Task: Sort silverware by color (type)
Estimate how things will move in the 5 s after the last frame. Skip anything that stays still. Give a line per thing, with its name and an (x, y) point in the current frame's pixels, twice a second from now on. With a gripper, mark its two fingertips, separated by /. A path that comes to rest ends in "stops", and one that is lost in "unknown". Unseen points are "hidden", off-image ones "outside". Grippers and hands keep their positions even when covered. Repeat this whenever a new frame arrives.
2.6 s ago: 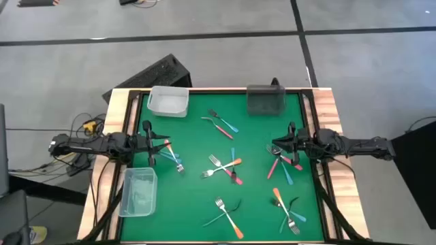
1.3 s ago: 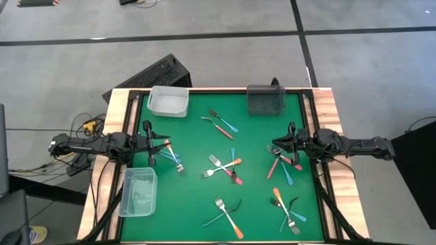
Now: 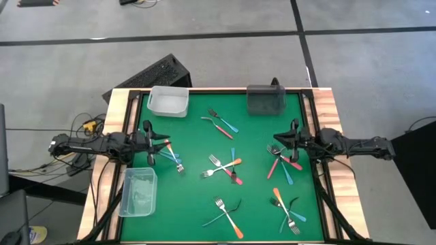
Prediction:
robot's left gripper: (170, 138)/(171, 142) (170, 135)/(171, 139) (166, 126)/(169, 130) (165, 118)/(167, 122) (160, 110)/(163, 114) (165, 111)/(168, 114) (156, 97)/(161, 100) (157, 102)/(162, 104) (165, 104)/(171, 109) (185, 118)/(188, 124) (193, 125)/(196, 130)
robot's right gripper: (274, 136)/(274, 135) (273, 130)/(274, 128) (270, 122)/(271, 120) (273, 112)/(274, 111) (278, 97)/(279, 96) (270, 103)/(272, 102) (265, 102)/(267, 102) (266, 112)/(267, 110) (257, 119)/(260, 115) (278, 148)/(282, 145) (282, 160)/(287, 158)

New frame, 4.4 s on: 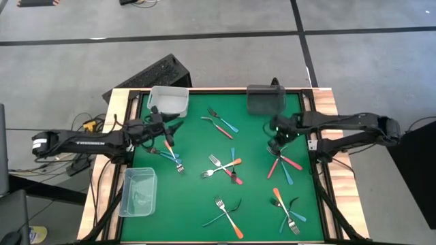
blue-handled black fork: (283, 166) (283, 166) (283, 166) (284, 166) (284, 158) (281, 141) (268, 109) (264, 93) (265, 99) (265, 102) (265, 103)
robot's left gripper: (181, 116)/(184, 122) (192, 124)/(195, 130) (197, 123)/(200, 129) (208, 124)/(211, 130) (206, 124)/(209, 131) (200, 122)/(203, 128) (191, 118)/(196, 124) (185, 117)/(189, 122) (181, 117)/(186, 122) (183, 114)/(187, 120) (194, 123)/(198, 130)
robot's right gripper: (276, 143)/(280, 140) (282, 159)/(286, 156) (281, 164)/(285, 161) (281, 164)/(284, 163) (281, 156)/(282, 156) (276, 134)/(276, 133) (270, 106)/(271, 105) (261, 93)/(262, 93) (265, 94)/(266, 92) (267, 92)/(270, 89) (245, 117)/(247, 114)

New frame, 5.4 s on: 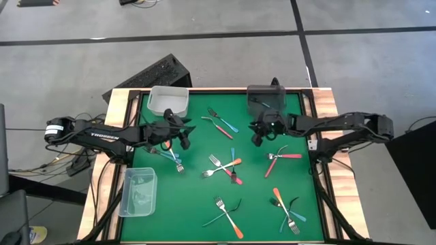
pink-handled silver fork: (219, 127) (219, 127) (219, 127) (219, 127) (219, 127) (217, 127) (218, 142) (217, 142) (217, 143) (214, 147) (191, 118)
robot's left gripper: (192, 121)/(195, 127) (193, 121)/(197, 126) (198, 128)/(201, 134) (206, 131)/(208, 139) (203, 128)/(206, 135) (202, 129)/(205, 136) (209, 137)/(210, 145) (216, 140)/(216, 147) (214, 140)/(214, 146) (213, 144)/(213, 145) (187, 117)/(187, 117)
robot's right gripper: (249, 127)/(251, 124) (267, 143)/(269, 140) (274, 152)/(275, 149) (241, 147)/(242, 144) (227, 135)/(228, 132) (229, 138)/(231, 135) (229, 146)/(230, 145) (228, 146)/(228, 145) (227, 151)/(228, 150) (229, 151)/(229, 149) (231, 139)/(234, 131)

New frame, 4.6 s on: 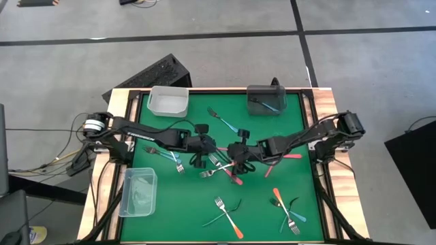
pink-handled silver fork: (213, 148) (185, 111) (167, 99) (169, 99) (172, 105) stops
robot's left gripper: (212, 145)/(212, 145) (177, 113)/(177, 113) (159, 106)/(159, 106) (164, 93)/(165, 96) (161, 89)/(167, 96) (190, 104)/(194, 110) (199, 131)/(202, 138) (198, 132)/(201, 140) (197, 134)/(200, 142) stops
robot's right gripper: (228, 151)/(228, 149) (232, 139)/(236, 131) (235, 145)/(238, 137) (236, 146)/(239, 139) (241, 146)/(245, 139) (258, 147)/(261, 141) (252, 163)/(255, 156) (261, 179)/(262, 171) (240, 172)/(241, 165) (224, 170)/(224, 163) (229, 169)/(228, 163)

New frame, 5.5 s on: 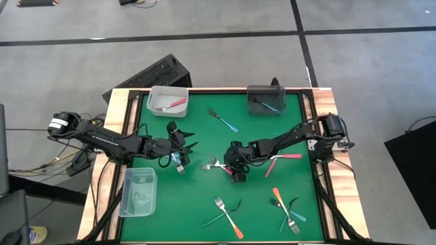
orange-handled silver fork: (221, 165) (238, 151) (227, 140) (216, 143) (204, 147) (193, 150) (159, 172) (138, 186) (137, 193) stops
pink-handled silver fork: (227, 170) (233, 162) stops
blue-handled black fork: (234, 165) (244, 164) stops
robot's left gripper: (195, 135)/(198, 142) (197, 136)/(200, 144) (209, 137)/(211, 145) (222, 143)/(222, 152) (221, 146)/(221, 147) (196, 150)/(196, 150) (157, 166)/(157, 166) (140, 182)/(140, 182) (137, 183)/(138, 186) (157, 161)/(160, 168) (177, 156)/(180, 164)
robot's right gripper: (229, 167)/(229, 165) (235, 150)/(235, 149) (229, 142)/(230, 142) (227, 150)/(227, 149) (227, 151)/(228, 149) (230, 139)/(234, 132) (234, 134)/(239, 128) (234, 136)/(238, 130) (236, 141)/(240, 136) (243, 156)/(245, 150) (273, 167)/(276, 161)

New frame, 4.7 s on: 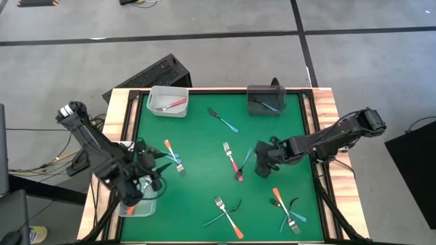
robot's left gripper: (168, 154)/(172, 162) (182, 158)/(185, 166) (204, 141)/(206, 149) (208, 147)/(209, 154) (205, 137)/(208, 144) (202, 102)/(205, 108) (198, 97)/(201, 103) (201, 105)/(204, 111) (201, 108)/(204, 114) (203, 119)/(206, 125) (204, 130)/(206, 137)
robot's right gripper: (258, 163)/(260, 157) (285, 175)/(288, 169) (294, 182)/(296, 176) (293, 193)/(296, 188) (284, 183)/(288, 177) (274, 143)/(278, 138) (275, 139)/(279, 134) (279, 148)/(283, 144) (275, 146)/(279, 141) (250, 154)/(252, 148) (242, 166)/(241, 159)

